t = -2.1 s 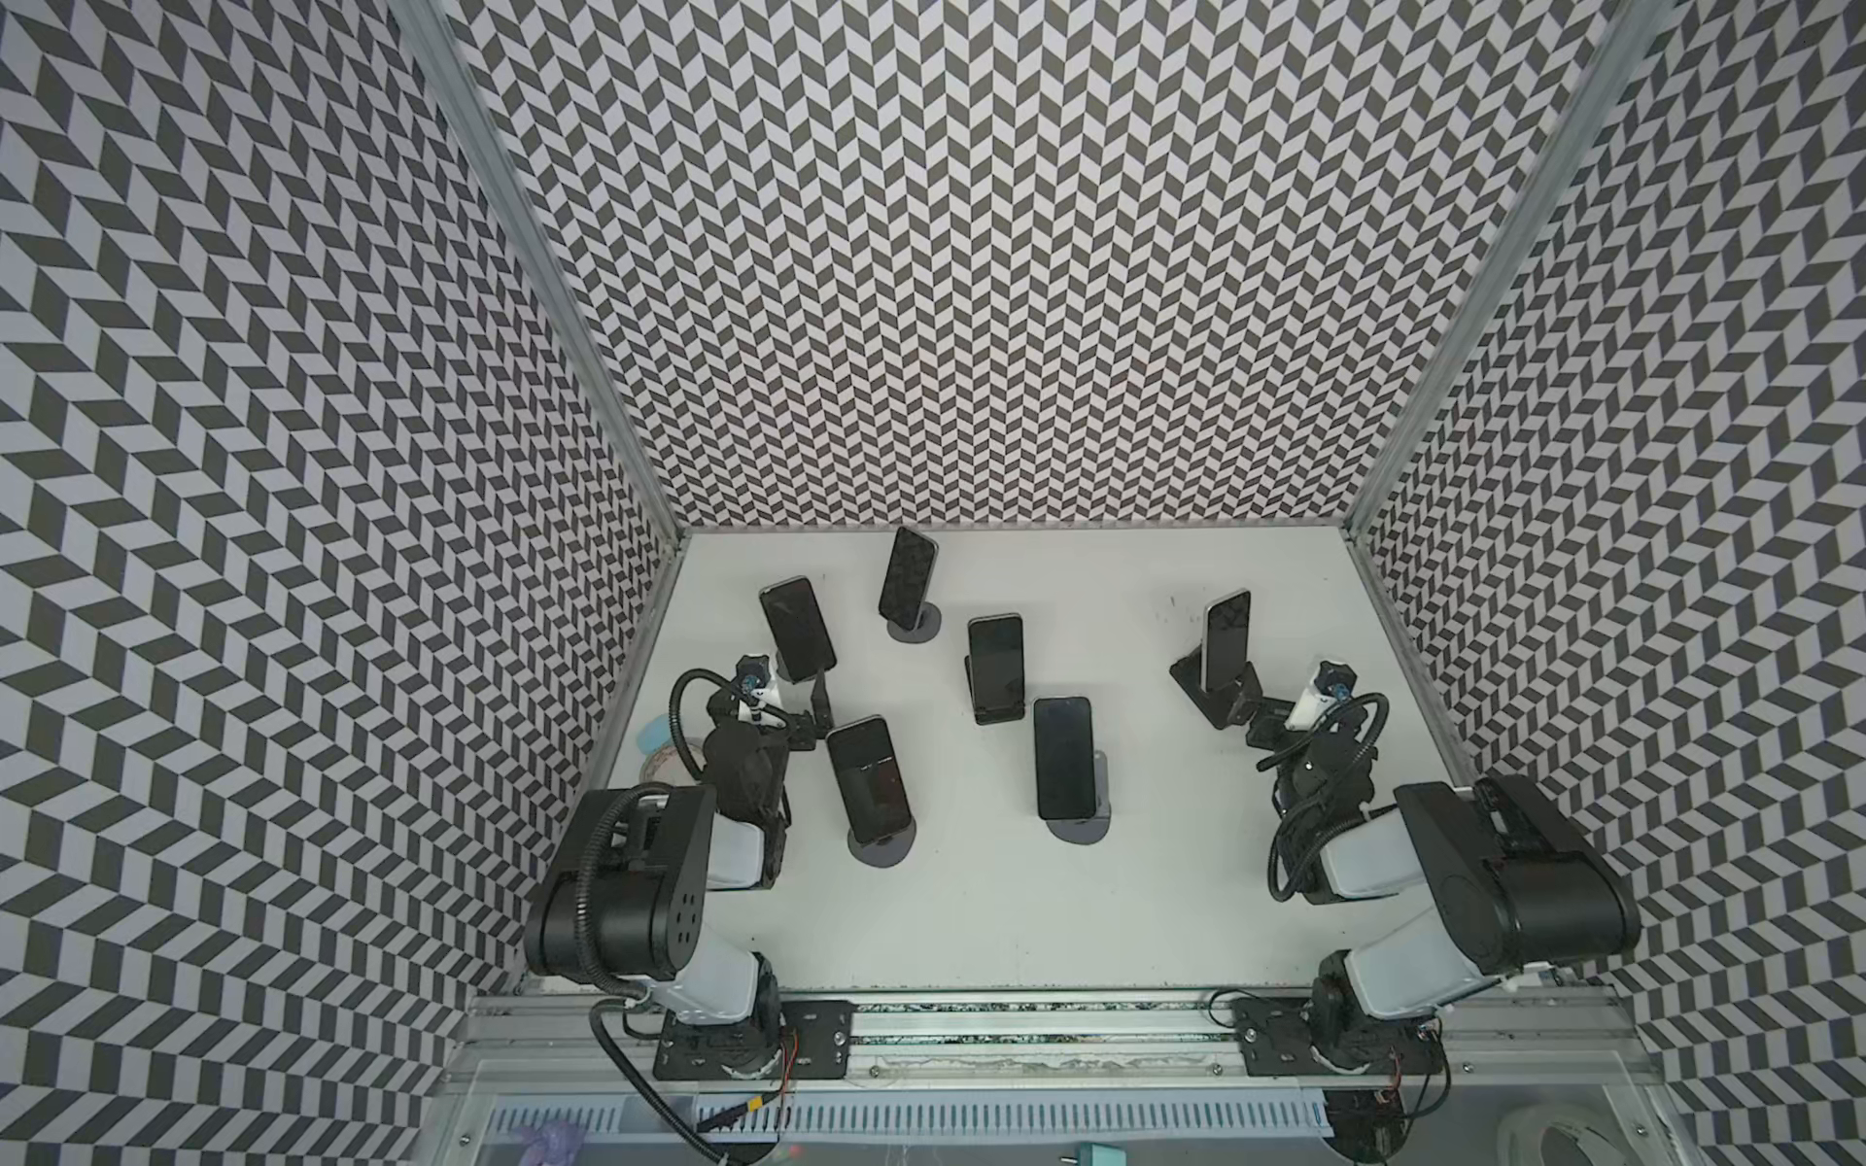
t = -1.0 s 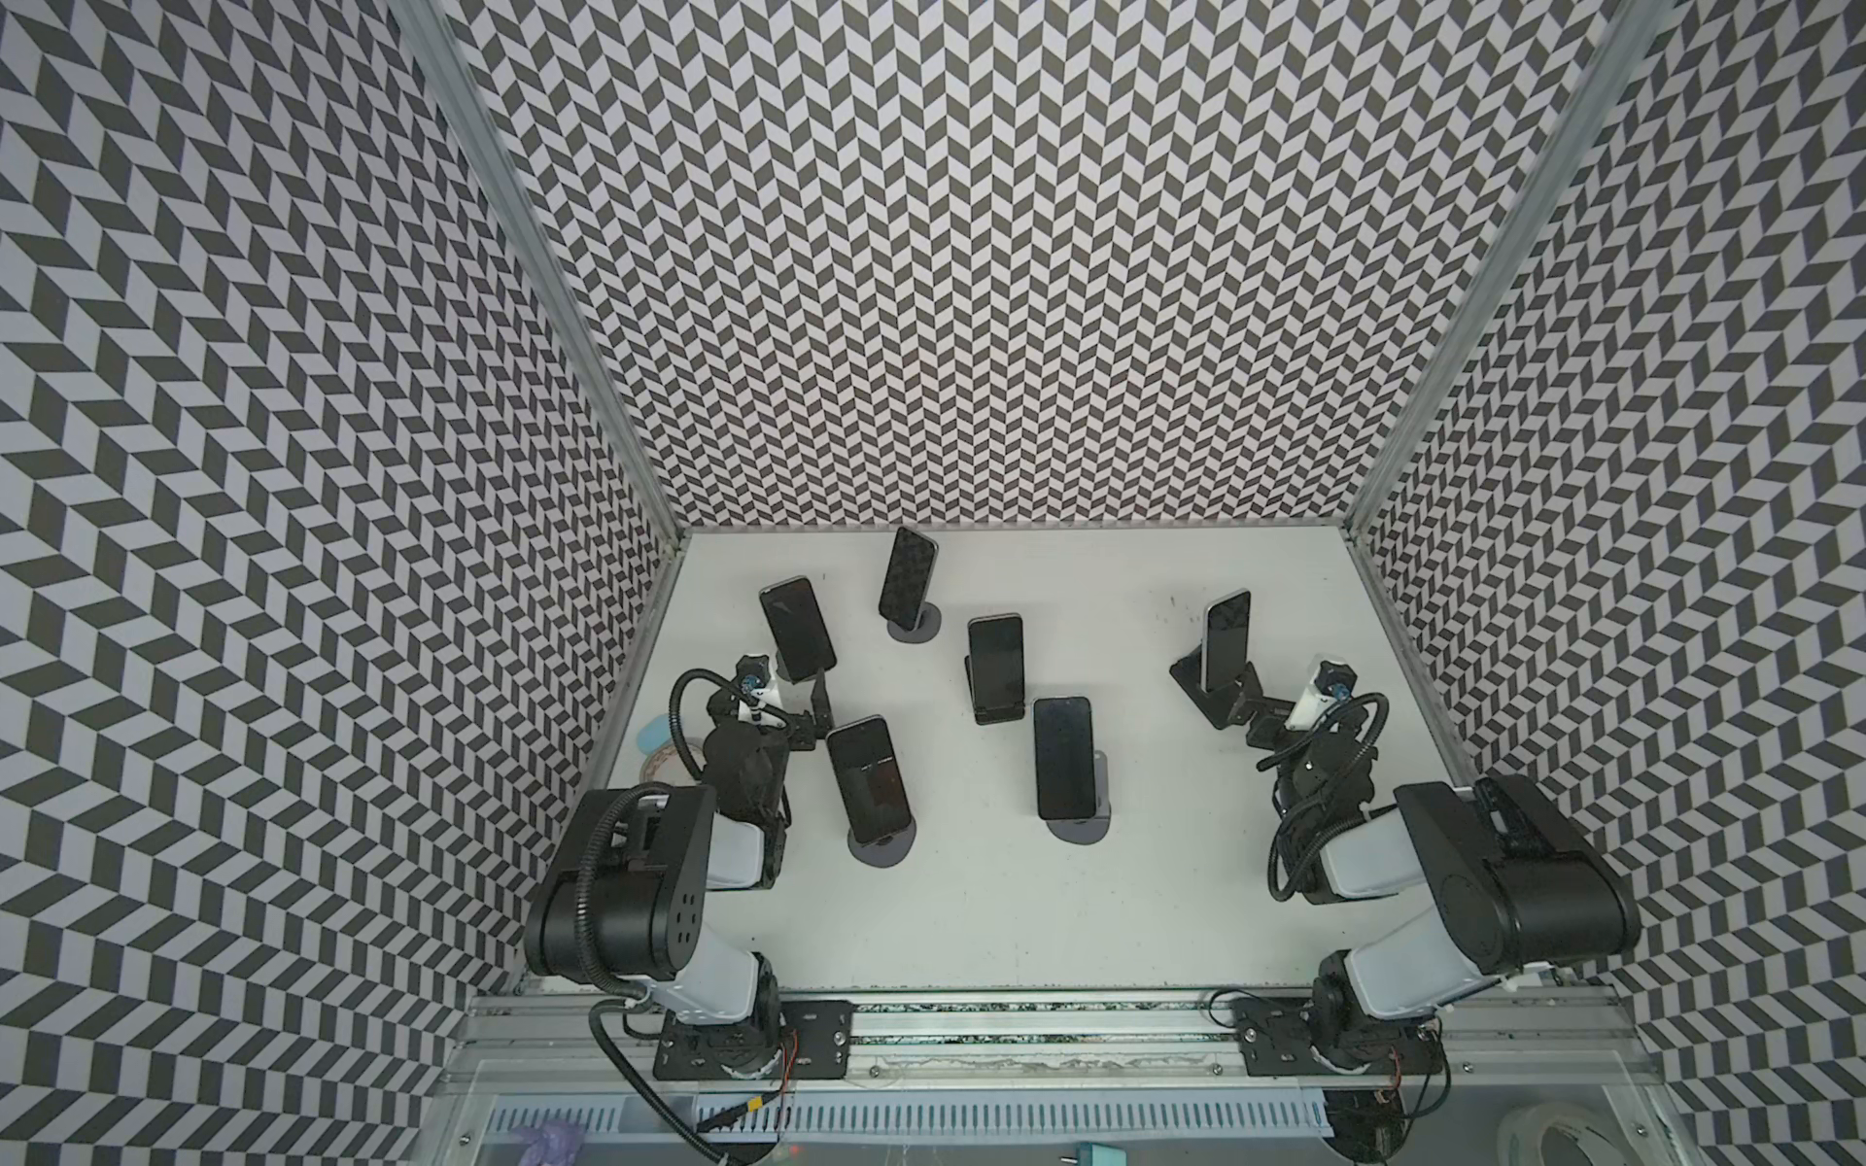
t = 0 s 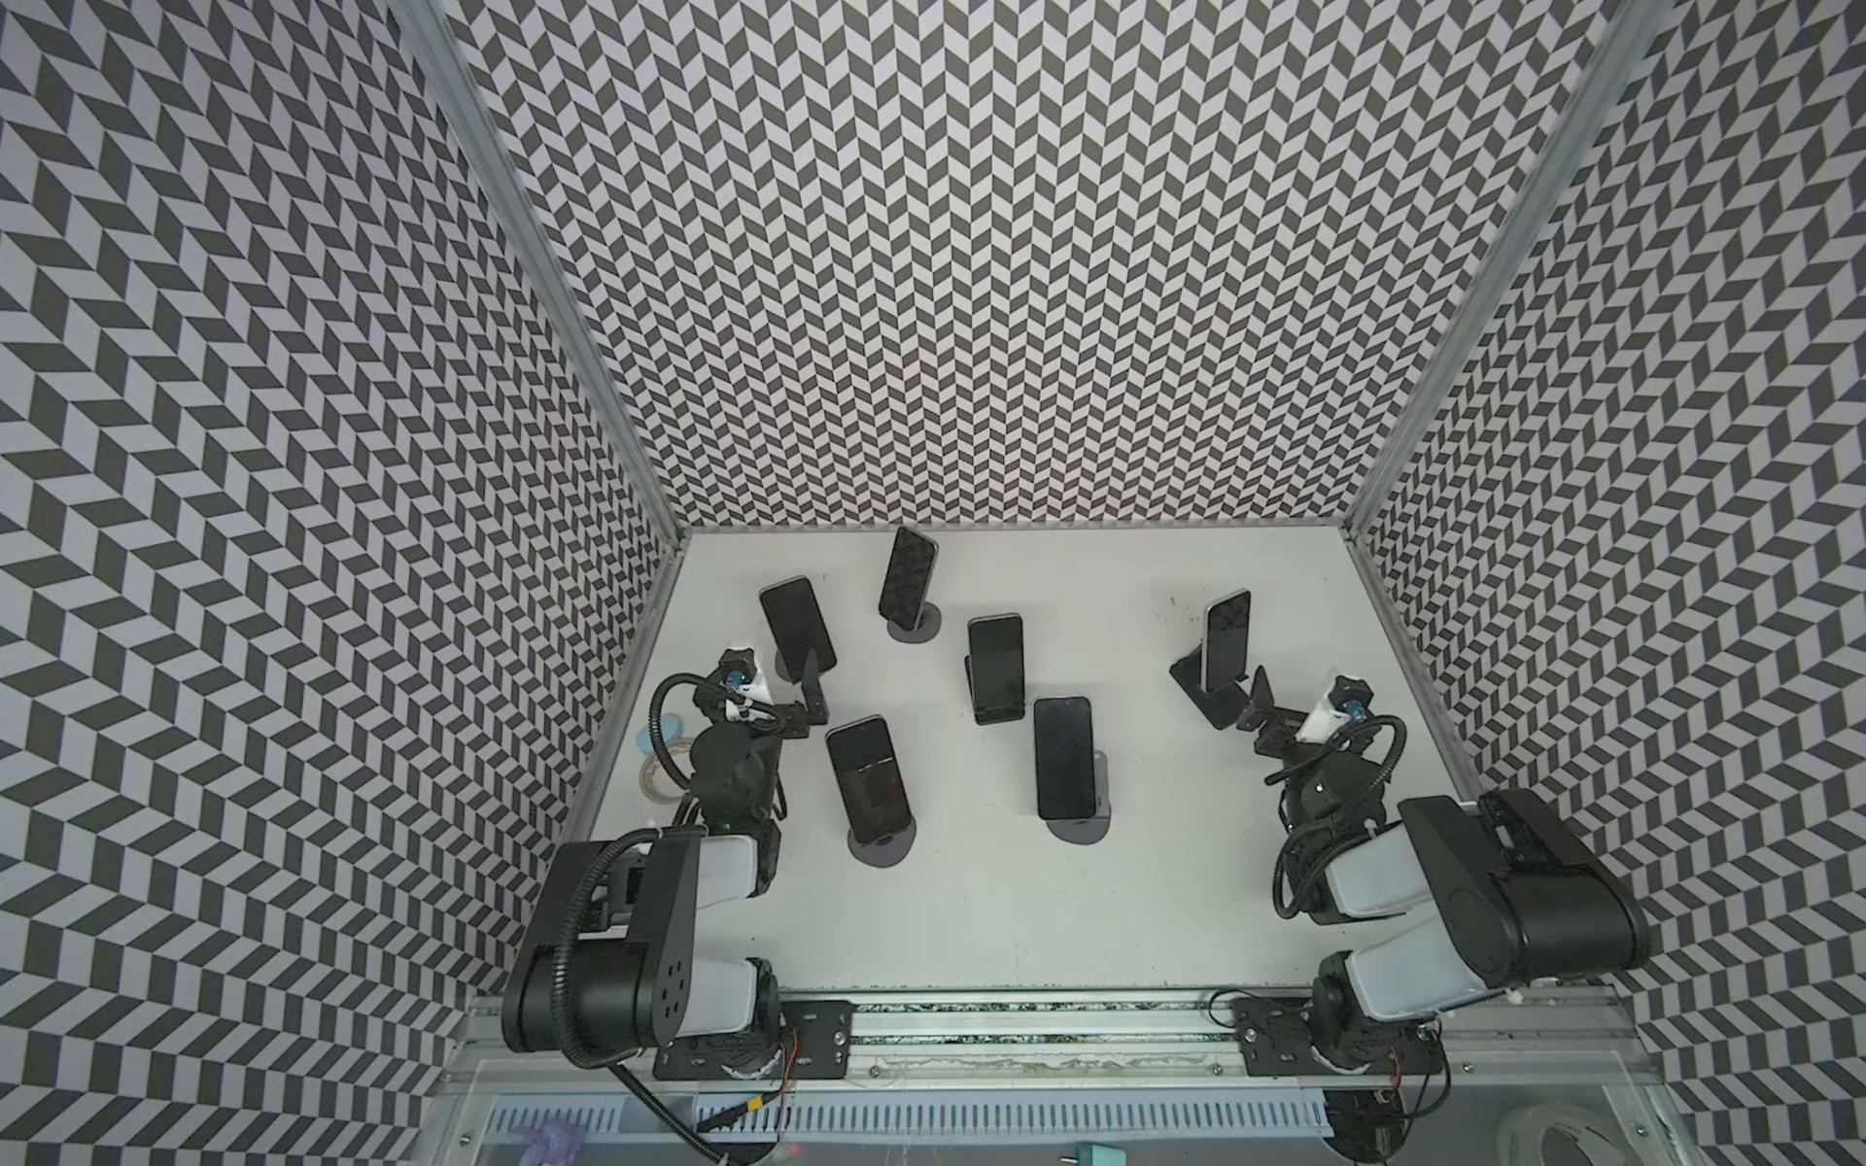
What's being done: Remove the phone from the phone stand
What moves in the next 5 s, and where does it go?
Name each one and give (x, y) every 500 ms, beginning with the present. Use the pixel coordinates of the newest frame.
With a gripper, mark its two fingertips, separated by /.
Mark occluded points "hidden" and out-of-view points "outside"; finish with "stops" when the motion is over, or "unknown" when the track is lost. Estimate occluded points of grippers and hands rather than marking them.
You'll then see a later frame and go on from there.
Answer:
left gripper: (813, 650)/(749, 653) (799, 626)/(732, 629) (841, 634)/(767, 617) (897, 649)/(814, 609) (956, 671)/(870, 609) (1019, 702)/(937, 624) (1058, 725)/(992, 638) (1072, 737)/(1022, 644) (1078, 746)/(1037, 647) stops
right gripper: (1260, 665)/(1321, 679) (1255, 643)/(1318, 655) (1232, 624)/(1298, 631) (1206, 606)/(1274, 606) (1190, 606)/(1258, 597) (1192, 635)/(1254, 610) (1209, 648)/(1261, 619) stops

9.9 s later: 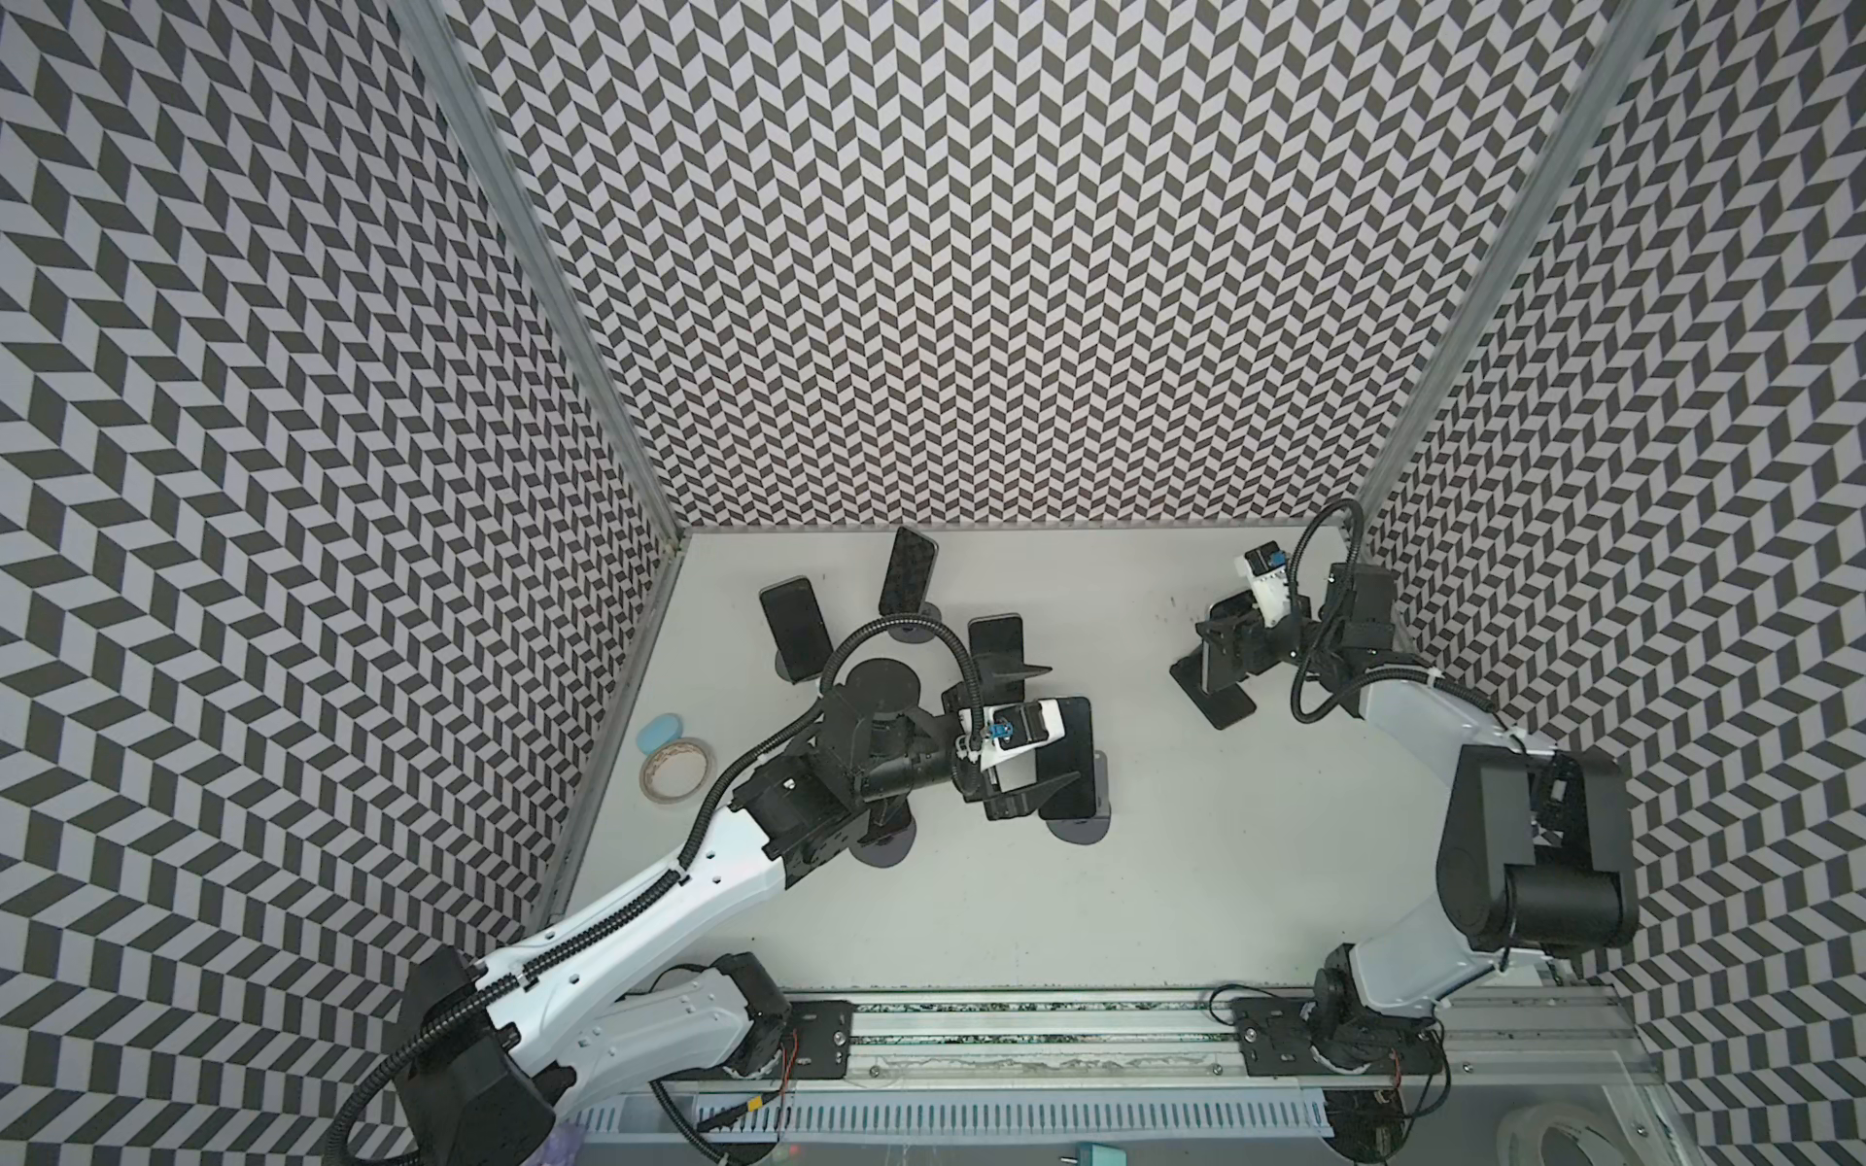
black phone: (1227, 641) (1233, 641) (1248, 649) (1269, 676) (1281, 741) (1277, 787) (1263, 807) stops
left gripper: (1082, 770)/(1053, 668) (1082, 767)/(1053, 662) (1083, 760)/(1050, 659) (1087, 758)/(1052, 659) (1107, 766)/(1070, 661) (1145, 796)/(1103, 688) (1157, 787)/(1108, 697) (1164, 775)/(1112, 686) stops
right gripper: (1195, 624)/(1245, 609) (1201, 624)/(1251, 606) (1218, 628)/(1269, 618) (1239, 653)/(1291, 654) (1254, 708)/(1311, 719) (1249, 746)/(1307, 764) (1230, 764)/(1294, 781) (1232, 774)/(1299, 790) stops

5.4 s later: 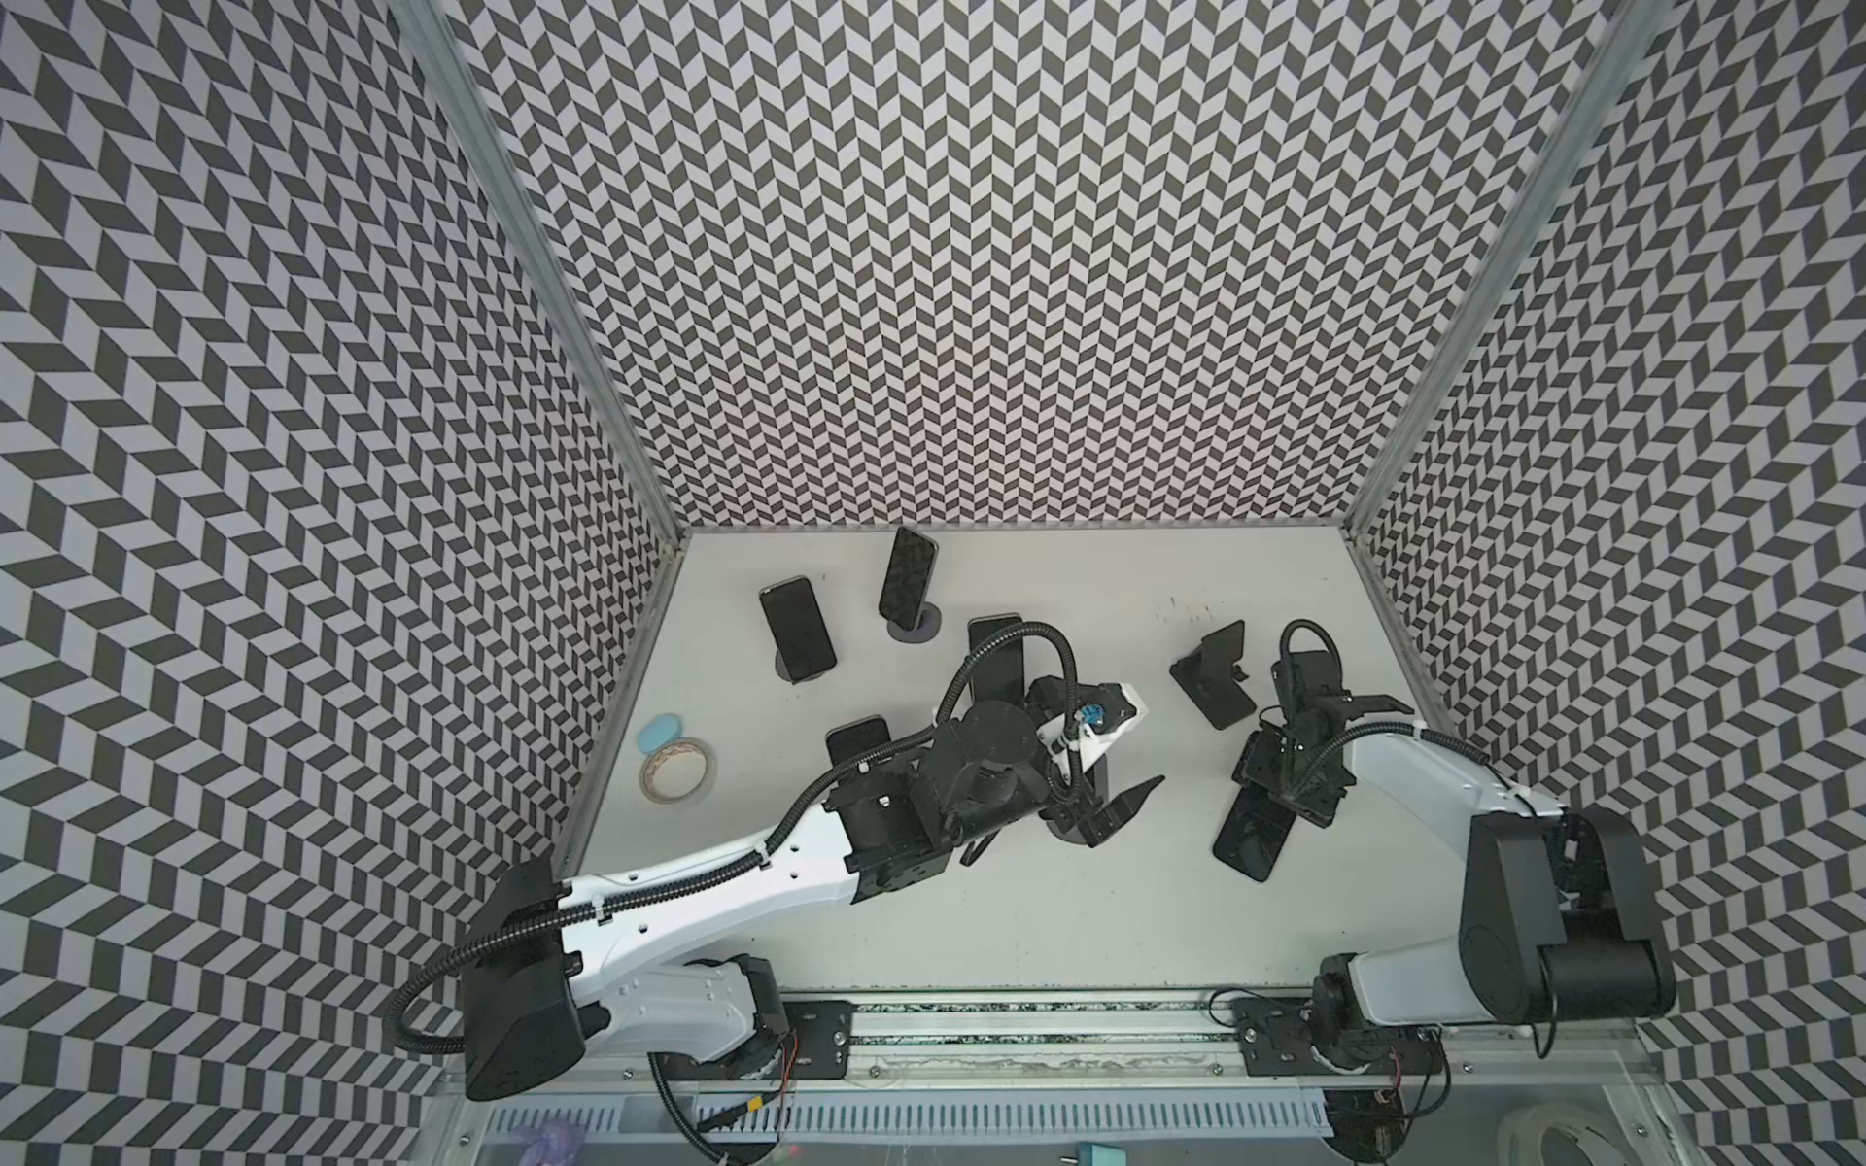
black phone: (1265, 816) (1280, 810) (1292, 781) (1297, 767) stops
left gripper: (1166, 775)/(1114, 685) (1160, 770)/(1105, 679) (1155, 764)/(1099, 676) (1143, 755)/(1085, 668) (1128, 755)/(1064, 668) (1108, 743)/(1044, 659) (1100, 742)/(1034, 656) (1093, 740)/(1026, 653) stops
right gripper: (1236, 775)/(1303, 799) (1254, 770)/(1318, 796) (1263, 743)/(1327, 770) (1268, 729)/(1333, 755) stops

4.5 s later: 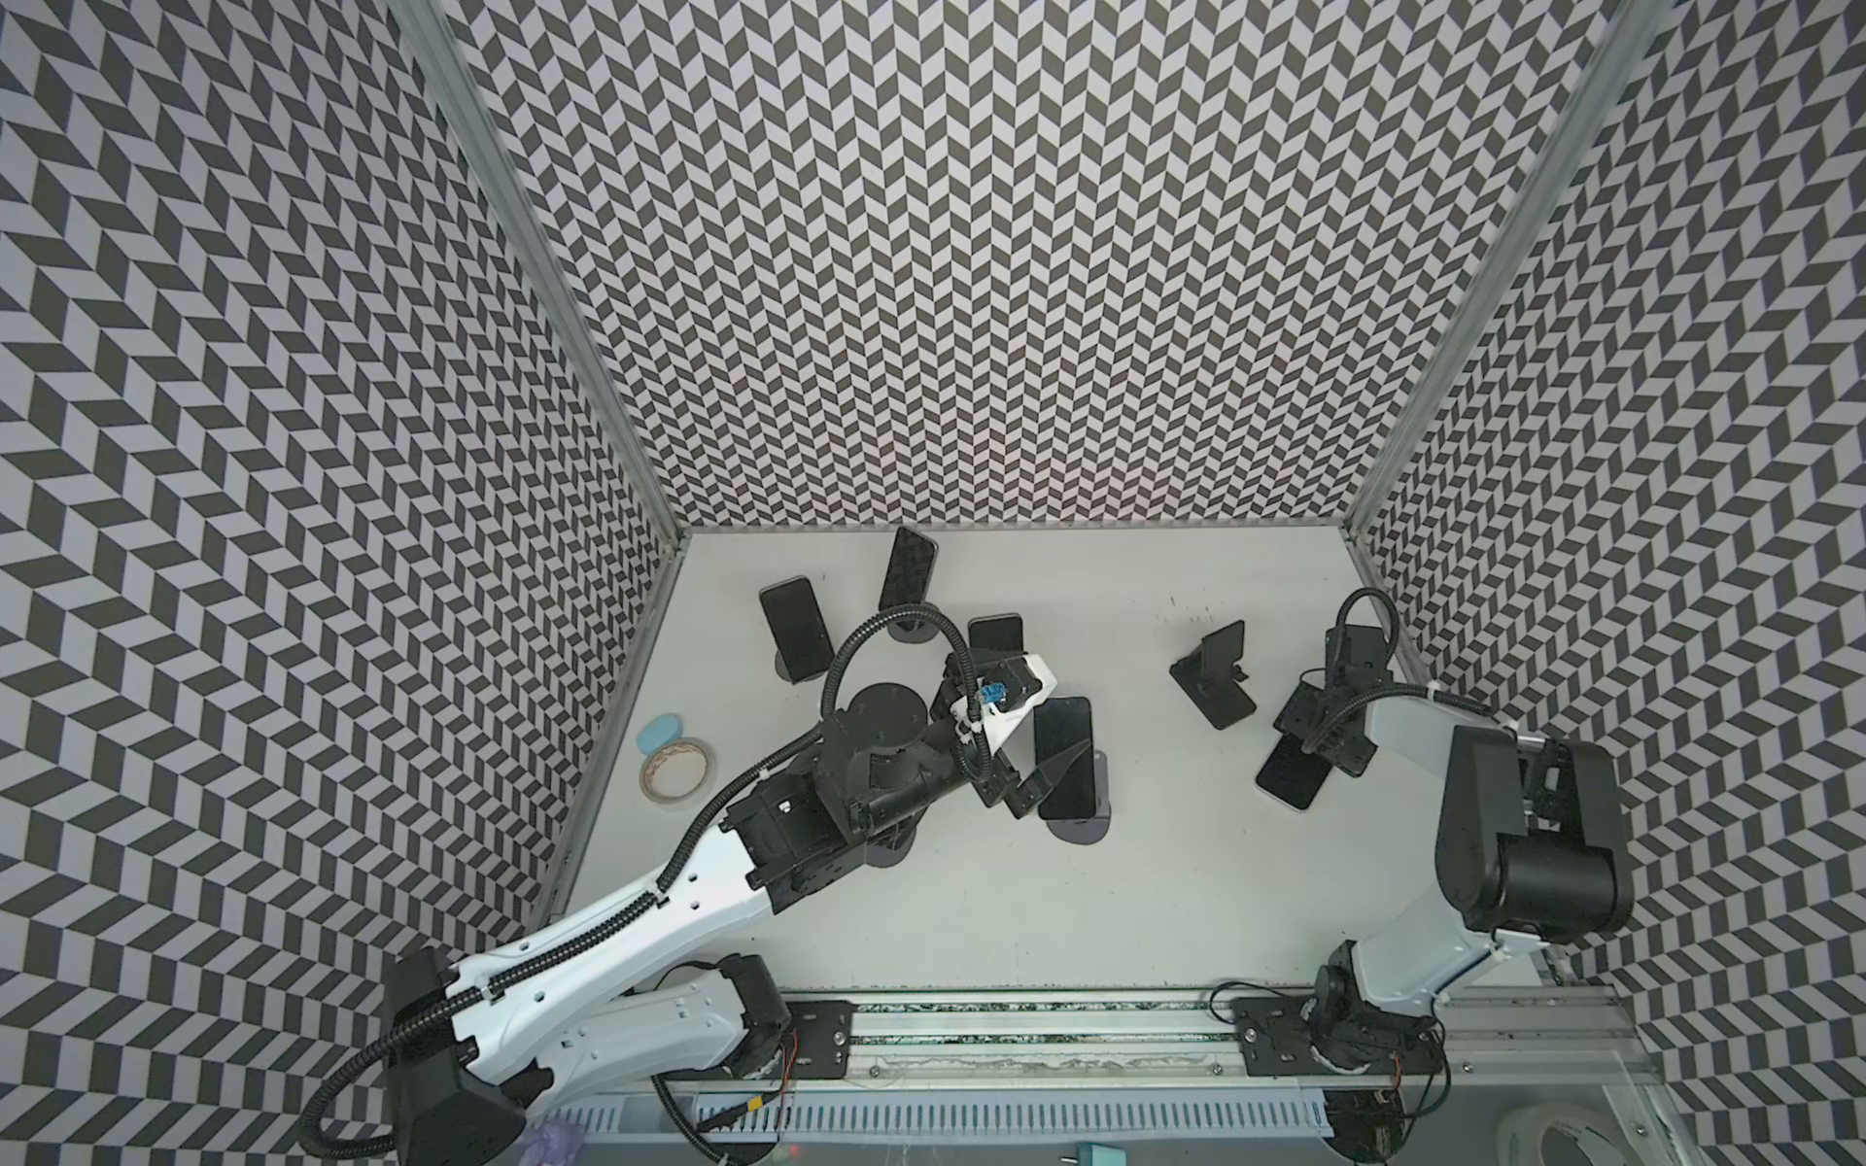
left gripper: (1090, 740)/(1023, 653) (1085, 743)/(1018, 656) (1082, 743)/(1015, 653) (1082, 737)/(1015, 653) (1086, 725)/(1019, 634) (1085, 700)/(1016, 614) (1066, 677)/(1017, 614) (996, 711)/(964, 704) (969, 729)/(939, 735) (959, 731)/(929, 737) (955, 742)/(926, 747)
right gripper: (1274, 723)/(1338, 749) (1277, 720)/(1341, 747) (1277, 717)/(1344, 746) (1268, 711)/(1350, 749) (1277, 718)/(1356, 755) (1291, 713)/(1357, 749) (1232, 688)/(1269, 674) (1176, 710)/(1197, 670) (1127, 729)/(1145, 695) (1044, 708)/(1052, 666) (1019, 720)/(1022, 671)

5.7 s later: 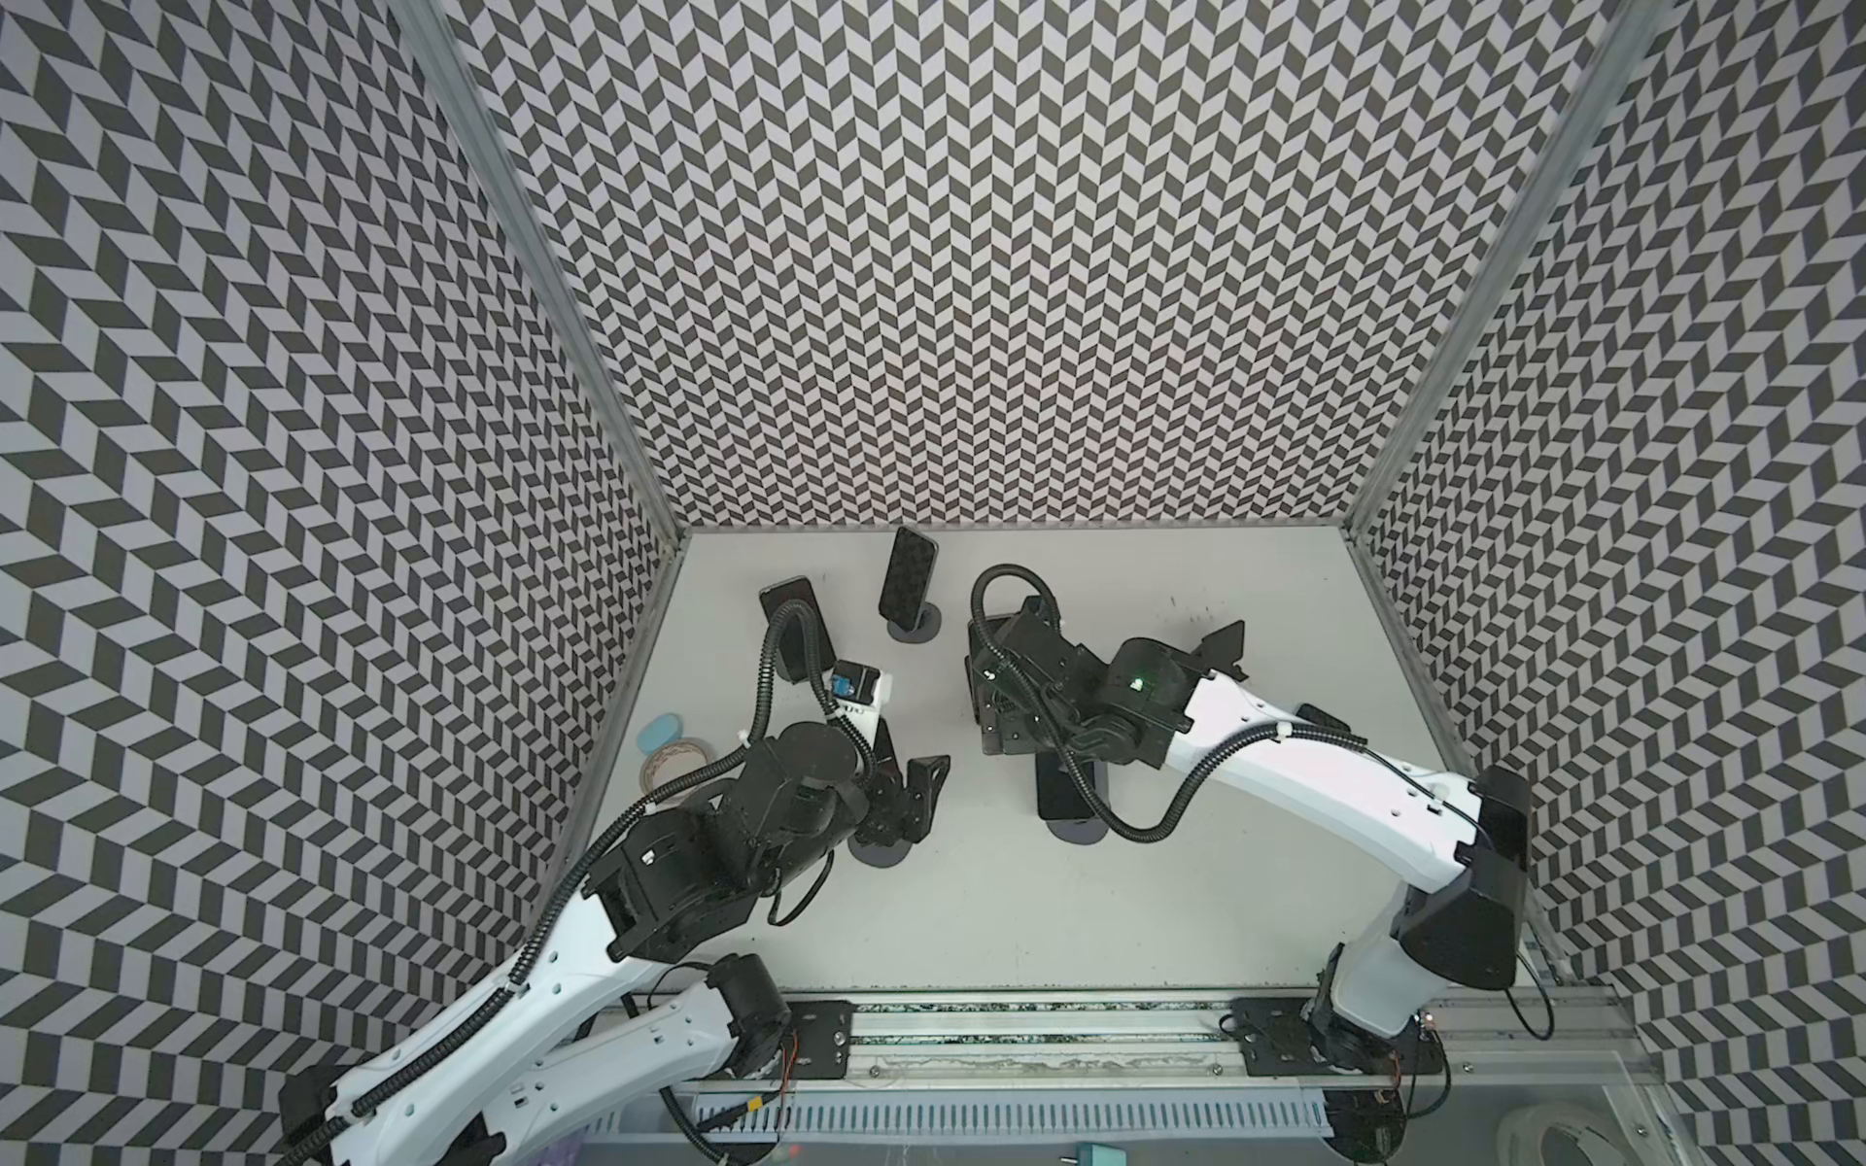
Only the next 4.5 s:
left gripper: (951, 758)/(921, 761) (974, 758)/(948, 761) (1001, 758)/(971, 764) (1001, 759)/(972, 765) stops
right gripper: (983, 737)/(980, 679) (1005, 738)/(1006, 688) (1034, 755)/(1040, 703) (1027, 765)/(1036, 717) (1017, 758)/(1028, 714) (1009, 751)/(1022, 711) (1013, 746)/(1031, 710) stops

